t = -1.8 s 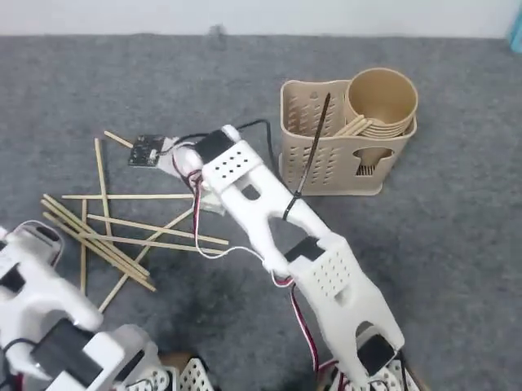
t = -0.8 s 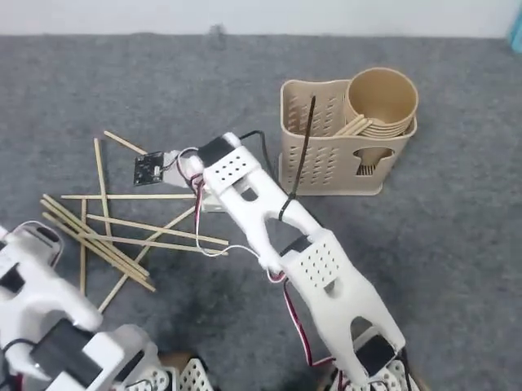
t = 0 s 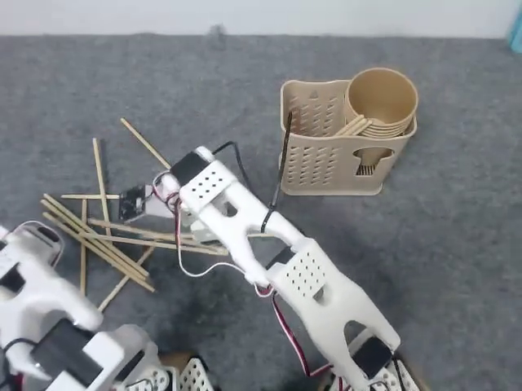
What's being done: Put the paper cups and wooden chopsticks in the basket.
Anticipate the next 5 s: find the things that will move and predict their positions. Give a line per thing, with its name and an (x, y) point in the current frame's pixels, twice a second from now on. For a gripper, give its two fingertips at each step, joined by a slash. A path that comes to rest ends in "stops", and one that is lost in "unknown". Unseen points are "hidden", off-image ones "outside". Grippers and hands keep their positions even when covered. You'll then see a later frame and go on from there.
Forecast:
wooden chopstick: (209, 236) (225, 210) (211, 158) (246, 135) (309, 98) (331, 65) (320, 85) (310, 105) (301, 121) stops
left gripper: (39, 269)/(54, 254) (41, 262)/(56, 247) (41, 261)/(57, 244) (41, 261)/(57, 244) (41, 261)/(57, 244) (41, 261)/(57, 244) (37, 256)/(53, 239) (33, 251)/(48, 234) (32, 244)/(50, 226) (41, 234)/(59, 218) (51, 227)/(62, 214)
right gripper: (222, 239)/(222, 232) (235, 215)/(237, 209) (223, 176)/(231, 169) (248, 138)/(259, 131) (298, 52)/(311, 52) (328, 41)/(339, 42) (332, 98)/(348, 97) (336, 155)/(357, 152) (338, 211)/(361, 205) (326, 229)/(347, 222) (323, 231)/(344, 224)

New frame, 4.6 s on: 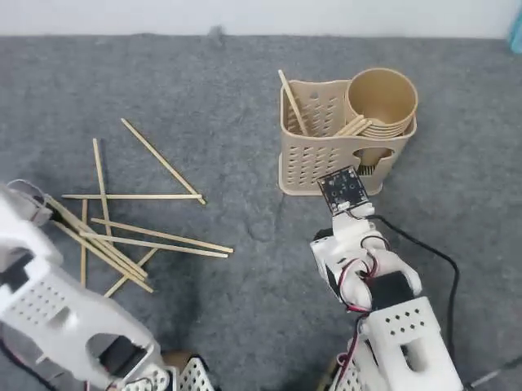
wooden chopstick: (98, 253) (98, 253) (78, 176) (59, 98) (86, 4) (223, 37) (286, 73) (301, 111) (303, 119) stops
left gripper: (42, 233)/(60, 217) (53, 226)/(63, 213) (34, 144)/(44, 135) (15, 63)/(25, 57) (49, 0)/(61, 0) (195, 0)/(205, 0) (216, 15)/(231, 13) (155, 39)/(178, 35) (67, 125)/(91, 113) (38, 189)/(58, 173) (44, 208)/(59, 194)

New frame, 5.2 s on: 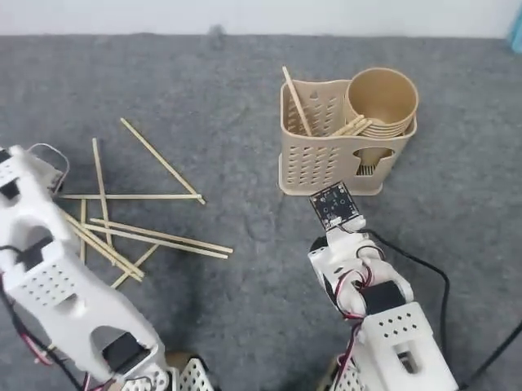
wooden chopstick: (92, 236) (86, 244) (92, 237) (79, 218) (75, 192) (109, 121) (229, 52) (290, 77) (290, 108) (291, 122) (291, 132)
wooden chopstick: (90, 241) (80, 253) stops
left gripper: (44, 211)/(57, 198) (42, 210)/(50, 201) (43, 211)/(50, 204) (20, 191)/(27, 184) (12, 140)/(20, 134) (46, 69)/(57, 64) (171, 0)/(183, 0) (267, 7)/(277, 7) (263, 42)/(274, 41) (216, 63)/(242, 61) (157, 107)/(193, 100)

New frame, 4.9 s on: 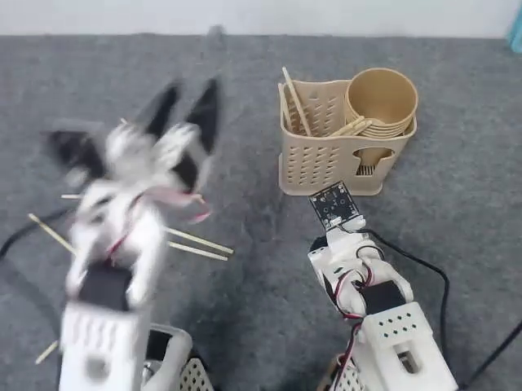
beige perforated basket: (344, 138) (344, 138) (344, 138) (344, 138) (344, 138) (344, 138) (344, 138) (344, 138) (344, 138) (351, 144) (357, 154)
stack of brown paper cups: (380, 112) (380, 112) (380, 112) (380, 112) (380, 112) (380, 112) (380, 112) (380, 112) (380, 112) (387, 116) (393, 123)
wooden chopstick: (303, 119) (303, 119) (303, 119) (303, 119) (303, 119) (303, 119) (303, 119) (303, 119) (303, 119) (309, 131) (312, 138)
wooden chopstick: (163, 160) (163, 160) (163, 160) (163, 160) hidden hidden (164, 160) (171, 166) (178, 172) (216, 182) (248, 193)
wooden chopstick: (303, 119) (303, 119) (303, 119) (303, 119) (303, 119) (303, 119) (303, 119) (303, 119) (303, 119) (309, 131) (312, 138)
wooden chopstick: (291, 132) (291, 132) (291, 132) (291, 132) (291, 132) (291, 132) (291, 132) (291, 132) (291, 132) (299, 143) (303, 150)
left gripper: (179, 80)/(216, 77) (72, 216)/(99, 195) (65, 250)/(87, 228) (63, 265)/(84, 245) (46, 274)/(64, 256) stops
right gripper: (319, 239)/(339, 231) (300, 245)/(320, 233) (250, 213)/(269, 200) (203, 195)/(221, 181) (160, 173)/(178, 160) (166, 183)/(184, 169) (188, 195)/(200, 186) (194, 196)/(203, 189) (200, 198)/(206, 193) (232, 208)/(239, 203) (262, 224)/(270, 219)

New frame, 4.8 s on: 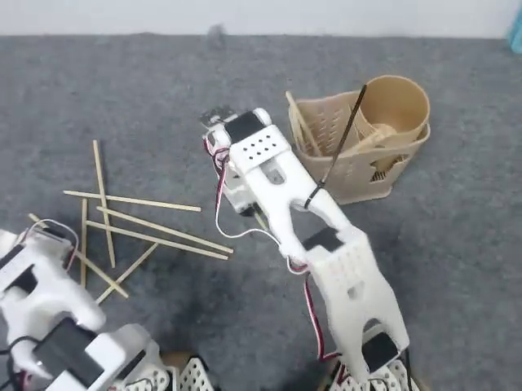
beige perforated basket: (356, 147) (360, 164) (359, 168) stops
wooden chopstick: (312, 138) hidden (325, 179) stops
wooden chopstick: (239, 188) (261, 201) (248, 230) (243, 248) (244, 253) (236, 252) (231, 249) (239, 234) (288, 189) (351, 143) (375, 156)
wooden chopstick: (312, 138) hidden (325, 179) stops
wooden chopstick: (303, 150) hidden (328, 189) (328, 189) (328, 189) (328, 189) (328, 189) hidden hidden (328, 189) (328, 189)
right gripper: (251, 214)/(259, 209) (278, 239)/(286, 234) (273, 258)/(280, 252) (271, 268)/(278, 259) (243, 261)/(254, 247) (204, 244)/(214, 231) (197, 238)/(204, 230) (188, 204)/(196, 197) (246, 135)/(259, 129) (342, 70)/(360, 67) (383, 83)/(401, 82)

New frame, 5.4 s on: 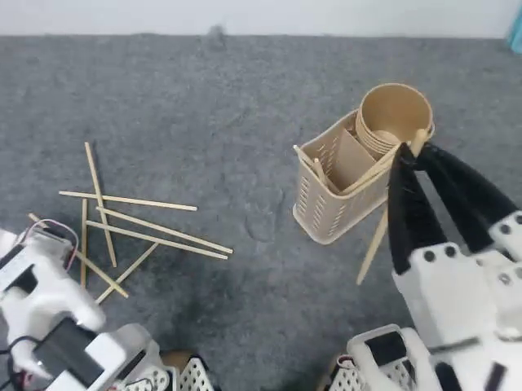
beige perforated basket: (359, 169) (359, 169) (359, 169) (359, 169) (359, 169) (358, 170) (355, 170) (358, 170) (358, 170) (354, 166) (342, 154)
wooden chopstick: (390, 208) (380, 184) (371, 143) (330, 181) (328, 181) (326, 181) (320, 180) (326, 176) hidden hidden hidden
right gripper: (405, 144)/(425, 145) (383, 124)/(400, 125) (396, 73)/(414, 74) (381, 89)/(411, 84) (375, 102)/(417, 94) (328, 162)/(368, 143) (323, 170)/(357, 152) (327, 174)/(357, 156) (324, 192)/(350, 173) (323, 182)/(344, 169) (308, 163)/(327, 154)

